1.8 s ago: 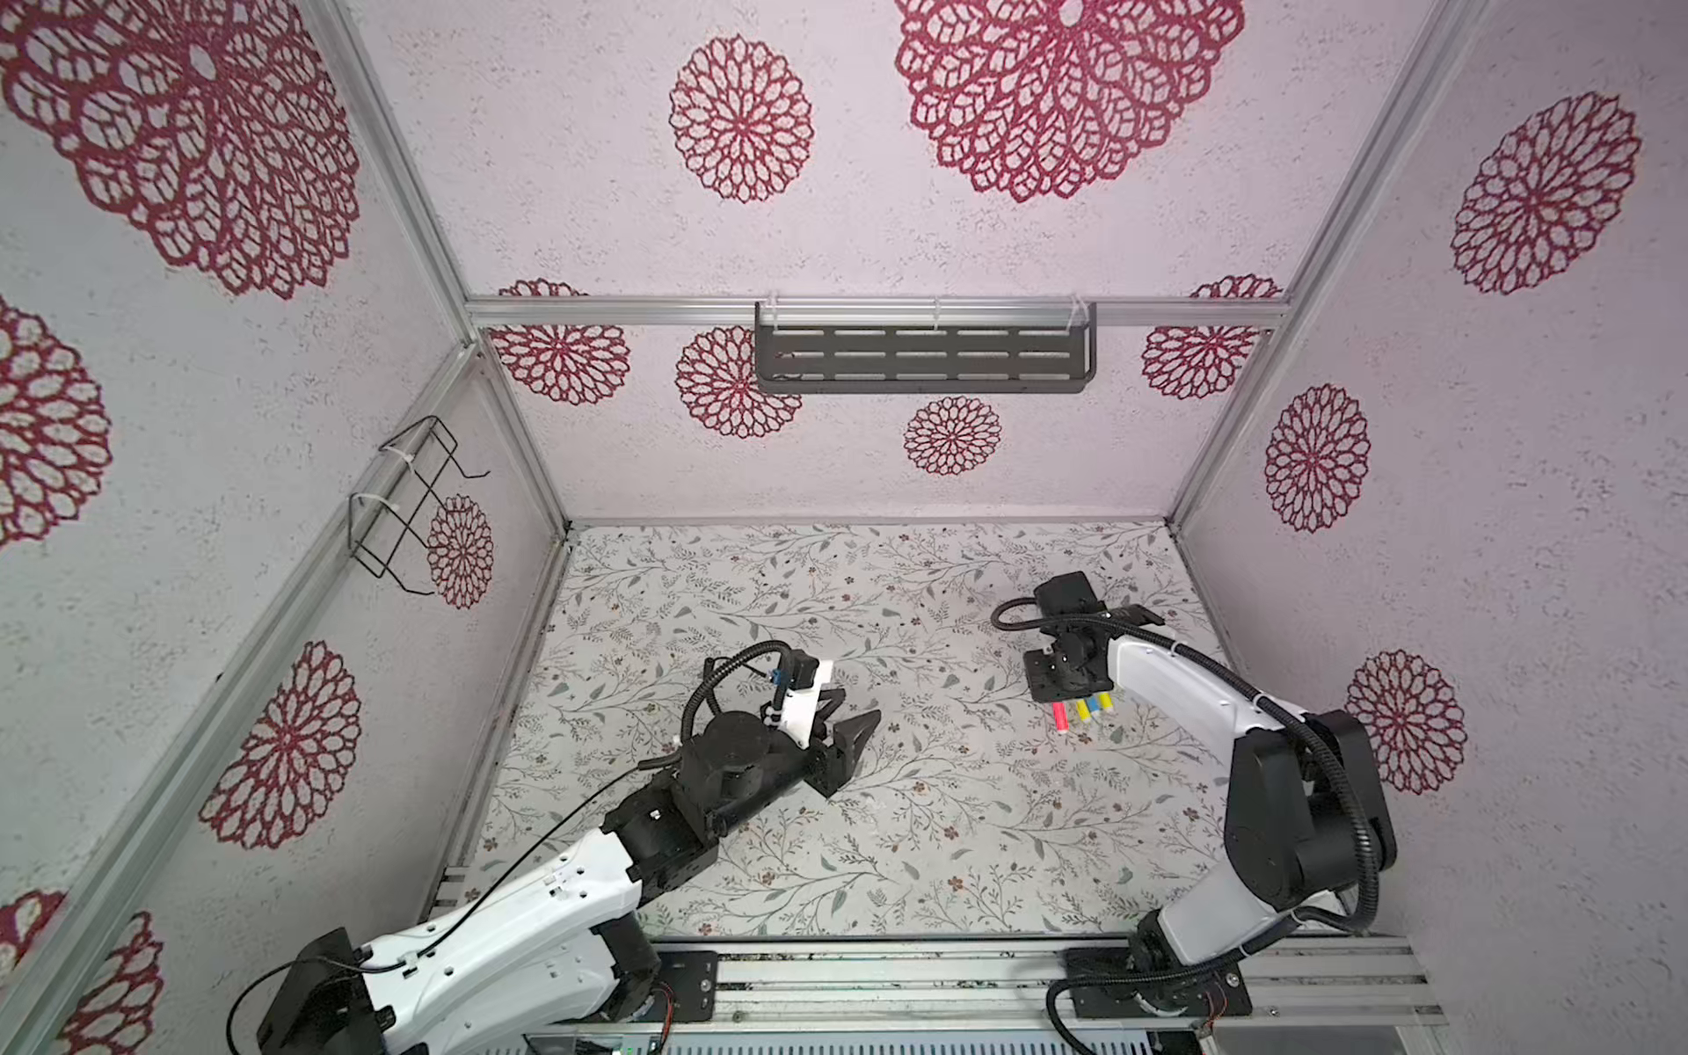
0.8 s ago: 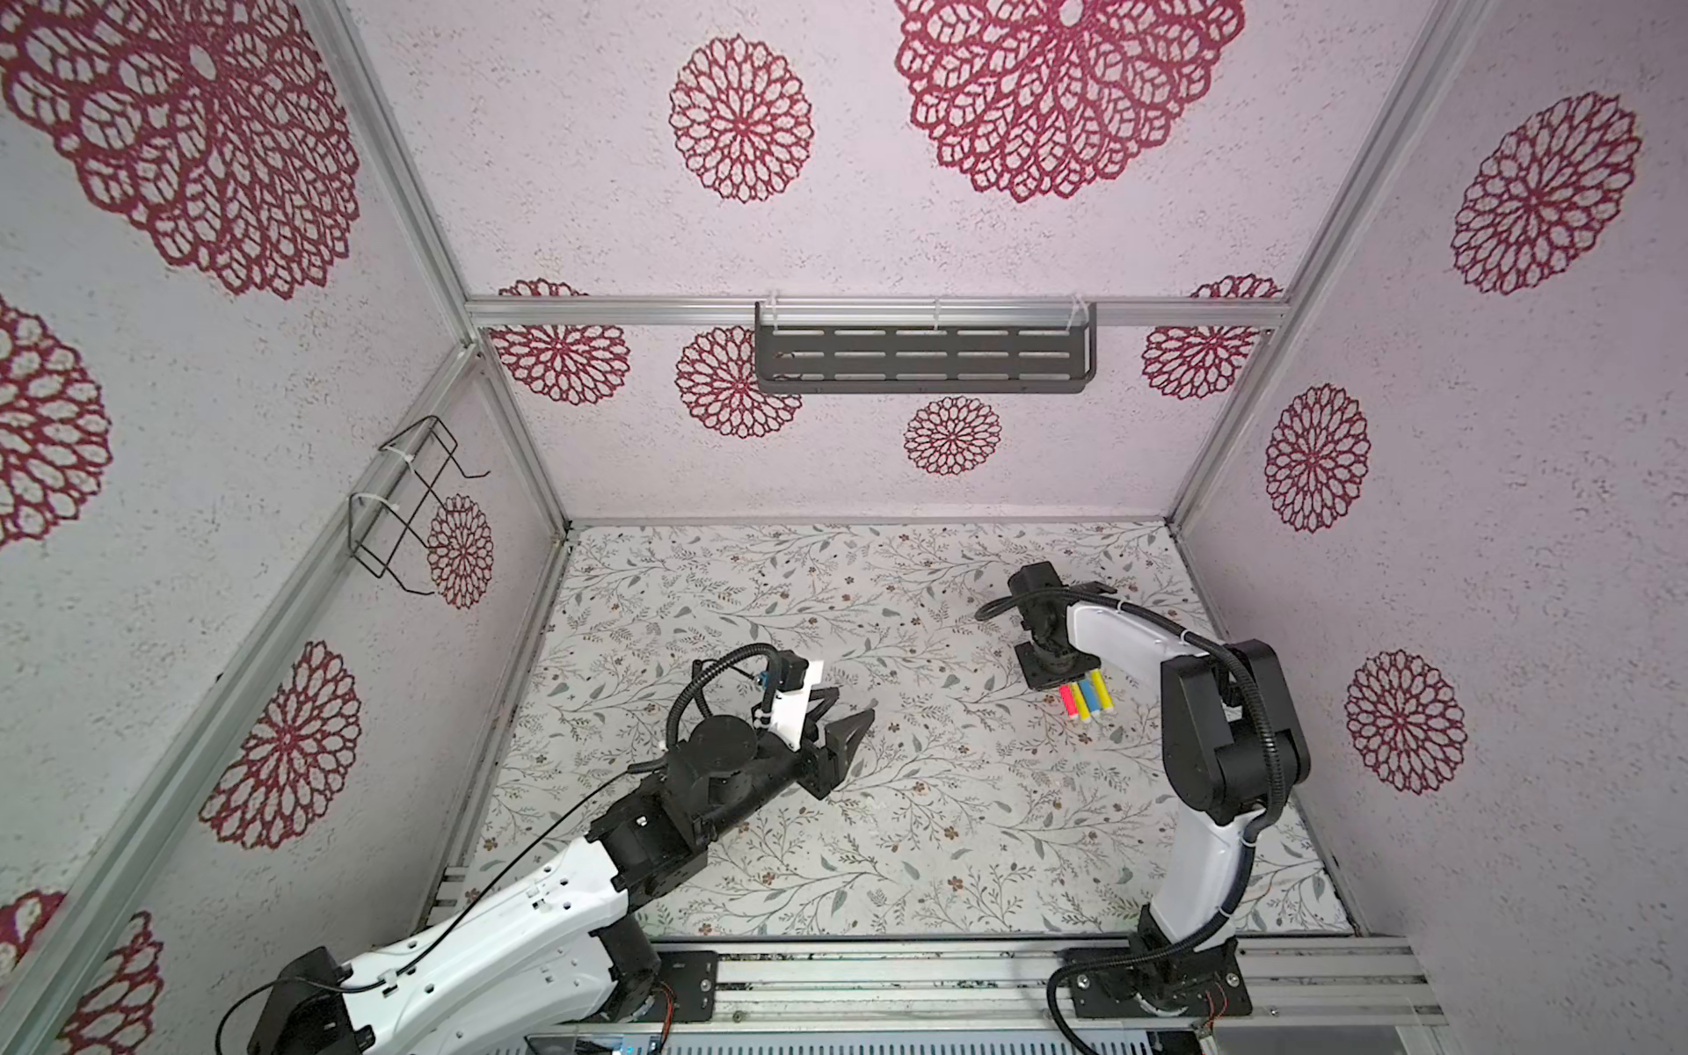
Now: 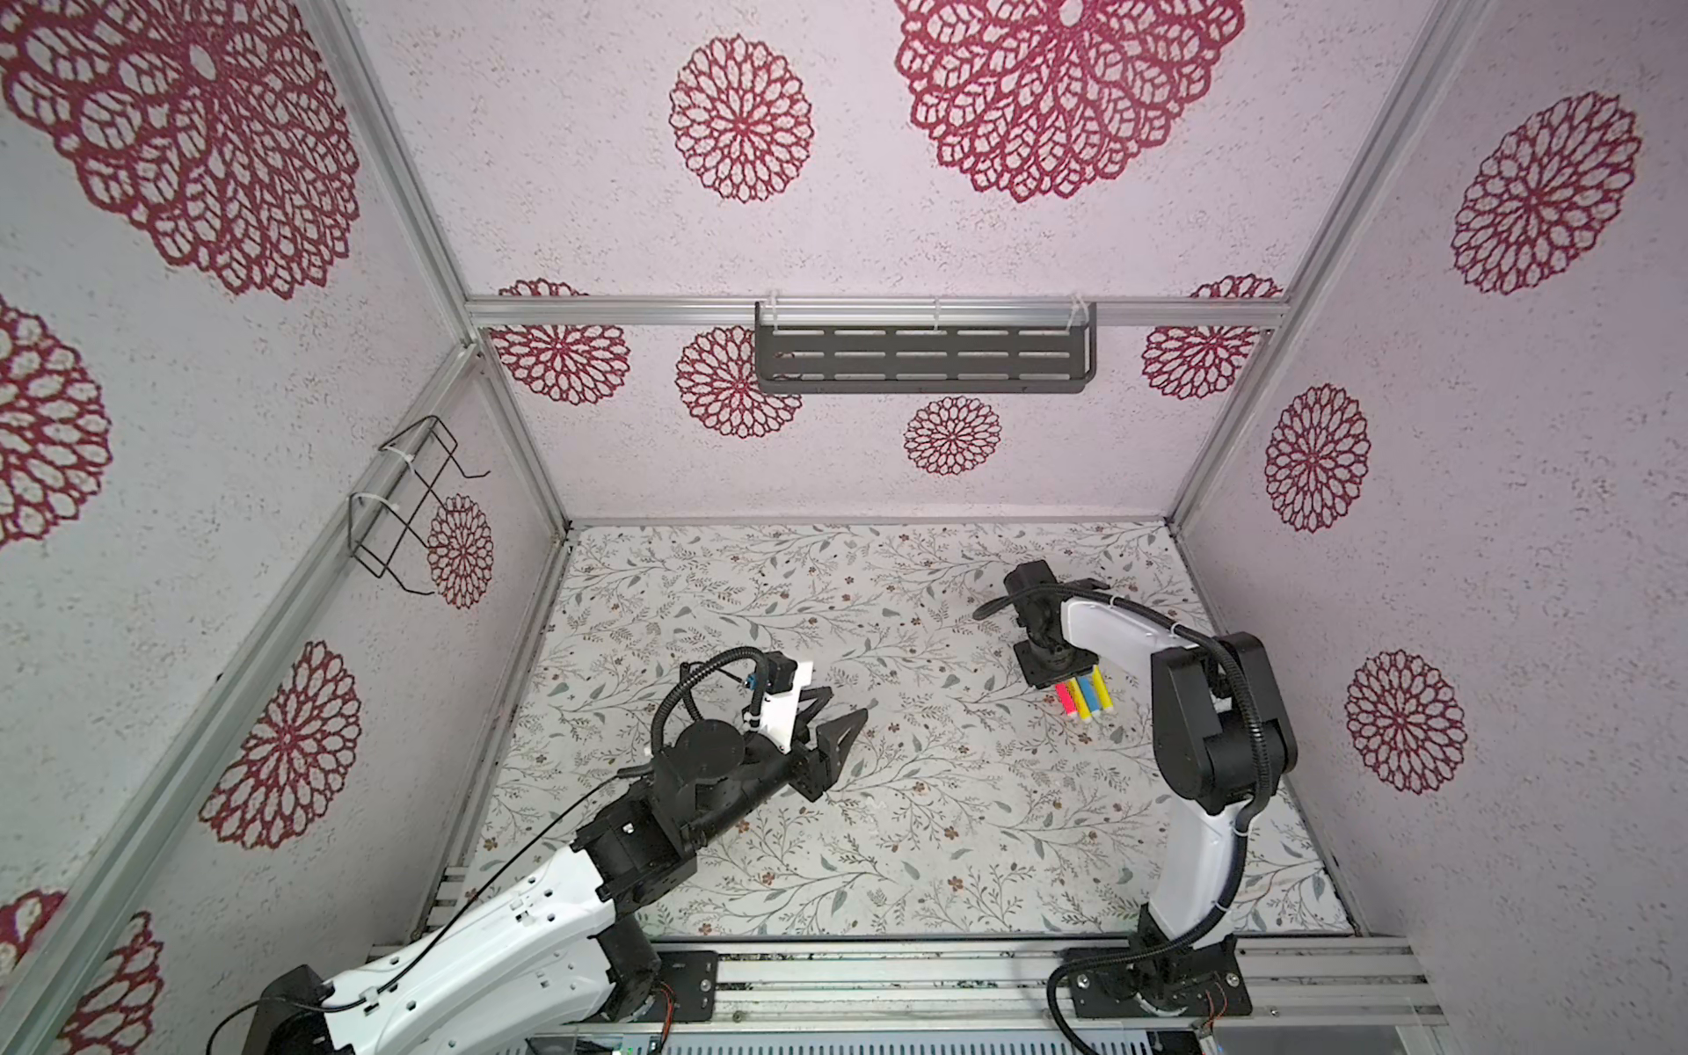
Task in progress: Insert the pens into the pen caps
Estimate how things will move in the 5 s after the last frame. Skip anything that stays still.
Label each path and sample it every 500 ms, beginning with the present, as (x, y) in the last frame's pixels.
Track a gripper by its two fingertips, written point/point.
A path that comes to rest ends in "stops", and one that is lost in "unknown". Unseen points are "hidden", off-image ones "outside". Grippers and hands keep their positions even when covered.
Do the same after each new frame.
robot's left gripper: (832, 693)/(866, 715) (815, 684)/(851, 703) (742, 661)/(808, 677) (674, 656)/(759, 656) (630, 673)/(710, 661) (597, 700)/(676, 680) (577, 734)/(655, 709) (574, 740)/(651, 713) (561, 746)/(638, 713) (555, 741)/(631, 707) (553, 735)/(628, 700)
robot's right gripper: (1050, 677)/(1075, 669) (1038, 634)/(1065, 629) (1046, 601)/(1077, 597) (1054, 629)/(1128, 619) (1073, 670)/(1146, 673) (1084, 695)/(1158, 702) (1099, 721)/(1175, 732) (1104, 719)/(1181, 732) (1121, 692)/(1200, 710) (1121, 679)/(1199, 699) (1116, 678)/(1193, 698)

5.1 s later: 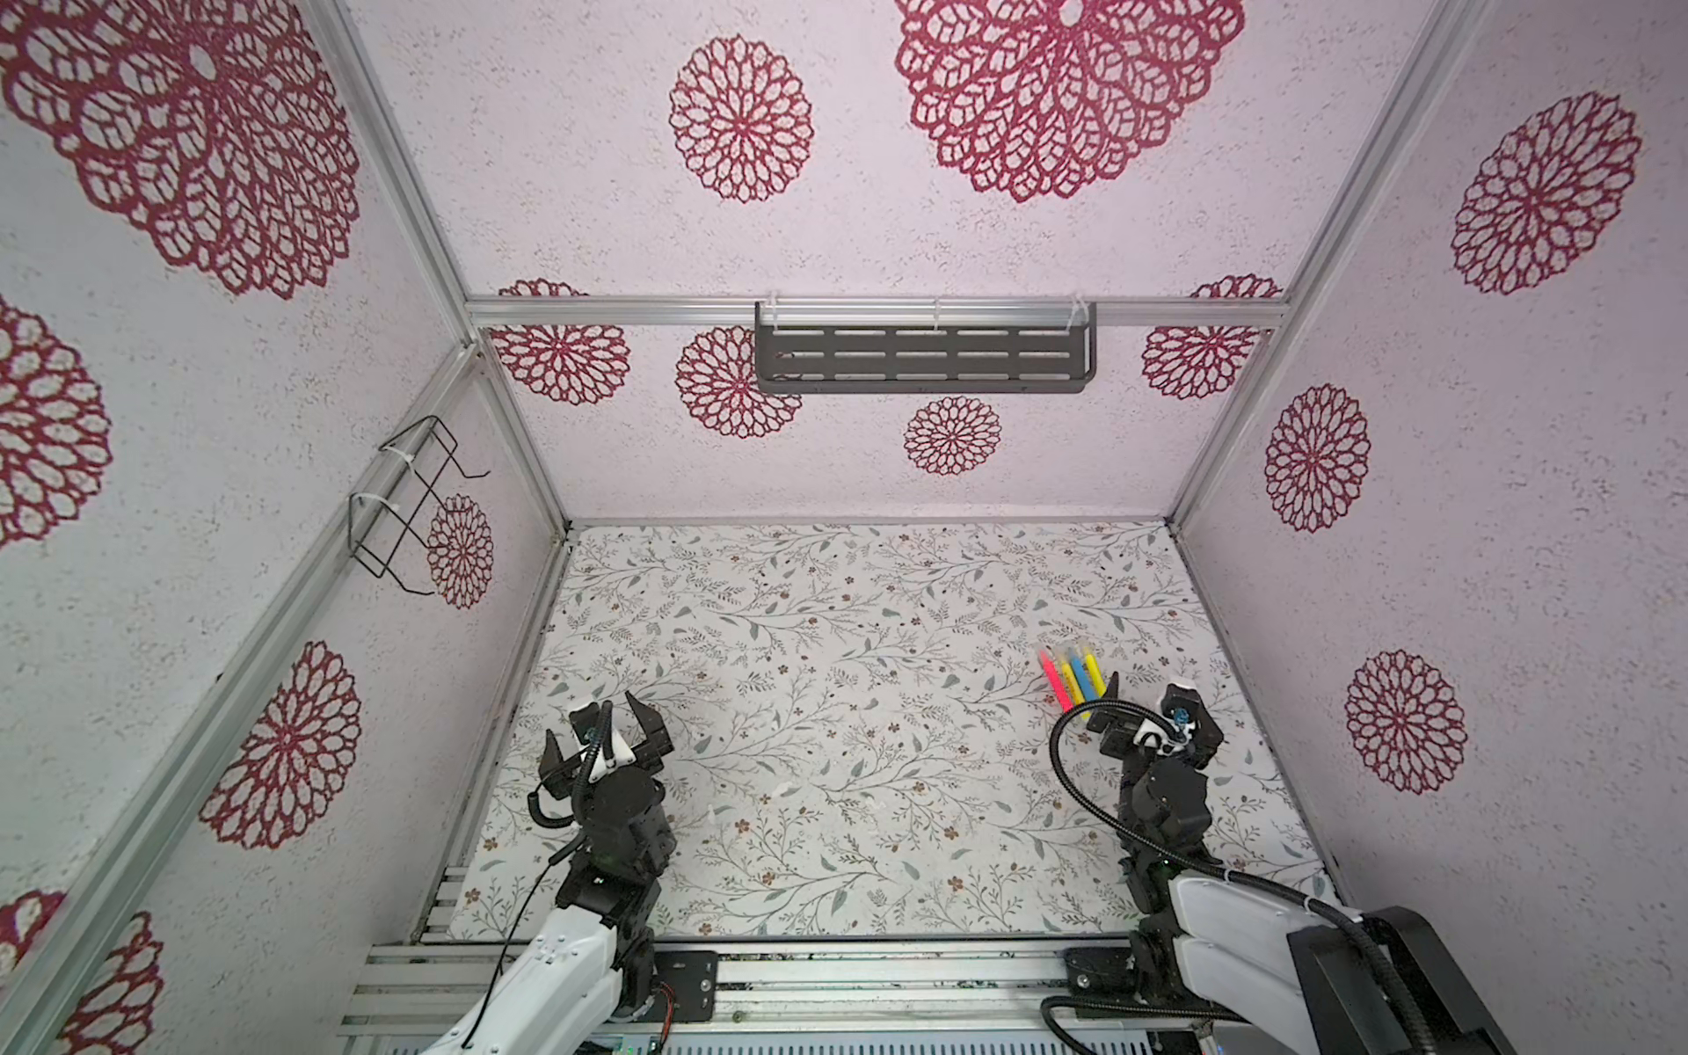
robot's left gripper: (553, 733)/(627, 698) (556, 725)/(629, 692) (558, 717)/(630, 684) (560, 711)/(631, 678) (562, 703)/(633, 671) (555, 702)/(626, 669) (560, 687)/(629, 658) (586, 671)/(656, 654) (575, 643)/(642, 628) (582, 655)/(648, 640) (583, 656)/(648, 641)
robot's right gripper: (1117, 676)/(1193, 697) (1121, 668)/(1197, 691) (1119, 669)/(1194, 692) (1115, 679)/(1188, 698) (1093, 689)/(1165, 699) (1091, 689)/(1163, 698) (1090, 689)/(1163, 698) (1104, 653)/(1174, 667) (1103, 666)/(1172, 680) stops

